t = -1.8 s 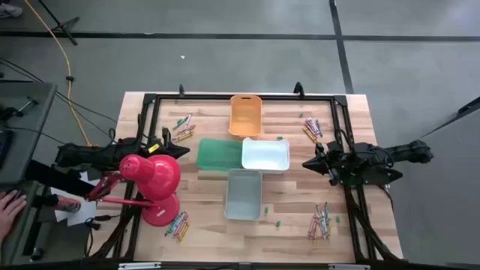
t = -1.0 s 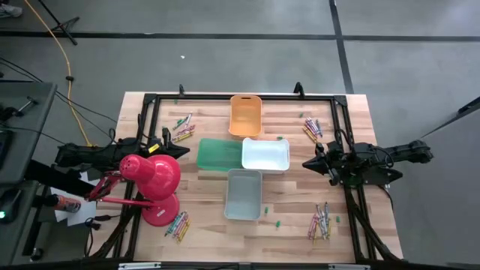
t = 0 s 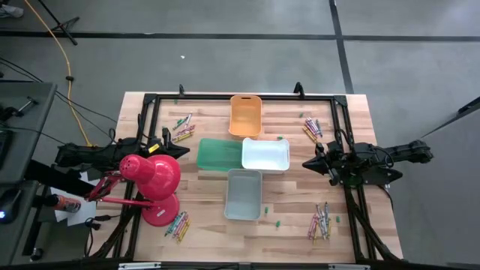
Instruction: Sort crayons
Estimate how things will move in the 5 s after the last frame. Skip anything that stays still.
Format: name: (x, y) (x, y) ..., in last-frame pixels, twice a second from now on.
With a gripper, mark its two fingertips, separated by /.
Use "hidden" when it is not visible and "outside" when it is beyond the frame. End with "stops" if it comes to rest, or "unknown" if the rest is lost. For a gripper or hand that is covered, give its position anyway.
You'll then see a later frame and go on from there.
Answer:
robot's right gripper: (303, 165)/(303, 165) (303, 165)/(303, 165) (303, 165)/(303, 165) (303, 165)/(303, 165) (303, 165)/(303, 165) (314, 127)/(314, 127) (308, 132)/(311, 131) (305, 137)/(311, 135) stops

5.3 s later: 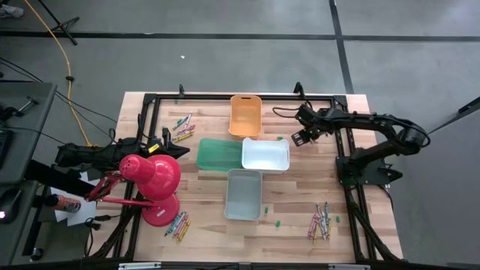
yellow crayon: (310, 136) (310, 136) hidden hidden hidden hidden (283, 122) (265, 127) (261, 153) (258, 158) (257, 159)
robot's right gripper: (303, 139)/(308, 136) (305, 139)/(310, 136) (305, 138)/(311, 136) (307, 141)/(312, 138) (308, 142)/(311, 140) (308, 141)/(308, 141) (278, 119)/(278, 119) (262, 135)/(262, 135) (263, 155)/(263, 155) (261, 156)/(263, 149) (250, 132)/(252, 122)

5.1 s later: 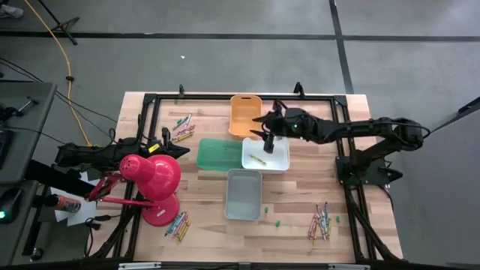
yellow crayon: (184, 137) (184, 137) (184, 137) hidden hidden hidden hidden hidden hidden (221, 139) (230, 142)
robot's left gripper: (190, 150)/(190, 150) (184, 140)/(184, 140) (179, 120)/(181, 121) (184, 138)/(187, 141) (182, 136)/(184, 139) (182, 138)/(184, 140) (183, 140)/(183, 140) (189, 135)/(189, 135) (211, 127)/(211, 127) (222, 138)/(222, 138) (240, 142)/(240, 142)

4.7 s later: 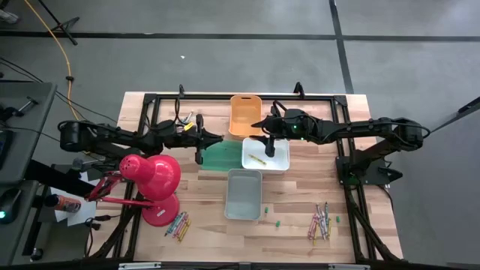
yellow crayon: (257, 159) (257, 159) (257, 159) (259, 155) (261, 150) stops
yellow crayon: (221, 139) (237, 144) (253, 149) (257, 148) (260, 148) stops
pink crayon: (311, 226) (311, 226) (311, 226) (311, 226) (311, 226) (311, 226) hidden hidden hidden hidden (283, 228)
robot's left gripper: (224, 138)/(224, 138) (250, 148)/(250, 148) (254, 149)/(253, 152) (244, 140)/(244, 148) (218, 127)/(218, 136) (214, 124)/(215, 132) (215, 129)/(215, 138) stops
robot's right gripper: (250, 136)/(252, 127) (249, 134)/(251, 125) (250, 136)/(252, 126) (257, 138)/(259, 129) (283, 177)/(287, 171) (306, 227)/(314, 224) (314, 242)/(324, 239) (312, 241)/(322, 239) (313, 241)/(323, 239) (318, 240)/(319, 240) (318, 240)/(318, 240)

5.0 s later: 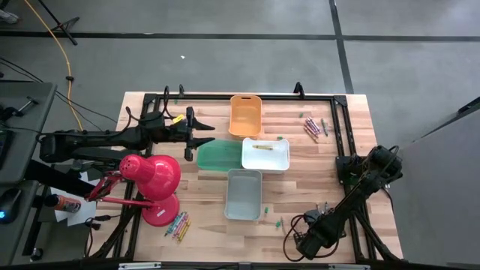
robot's right gripper: (318, 240)/(318, 240) (318, 236)/(318, 236) (313, 232)/(313, 232) (310, 228)/(316, 226) (306, 228)/(314, 225) (306, 229)/(314, 227) (310, 228)/(311, 228) (311, 226)/(312, 226) (293, 205)/(293, 205) (266, 183)/(266, 183) (275, 161)/(275, 161)

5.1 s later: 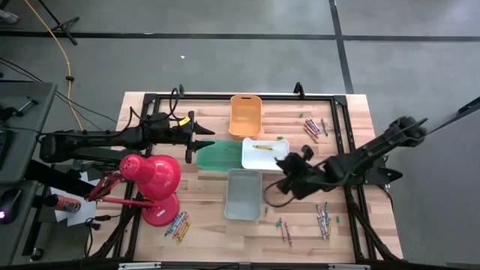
yellow crayon: (277, 161) (275, 148) (263, 149) (261, 151) (269, 160) stops
robot's left gripper: (215, 134)/(215, 142) (216, 132)/(216, 140) (220, 134)/(220, 142) (216, 135)/(216, 143) (216, 135)/(215, 143) (216, 136)/(215, 144) (214, 167)/(212, 175) (189, 207)/(190, 215) (184, 228)/(184, 235) stops
robot's right gripper: (279, 162)/(279, 162) (275, 147)/(275, 147) (262, 148)/(262, 148) (261, 151)/(261, 151) (261, 150)/(262, 145) (259, 149)/(261, 142) (260, 142)/(262, 136) (261, 138)/(263, 131) stops

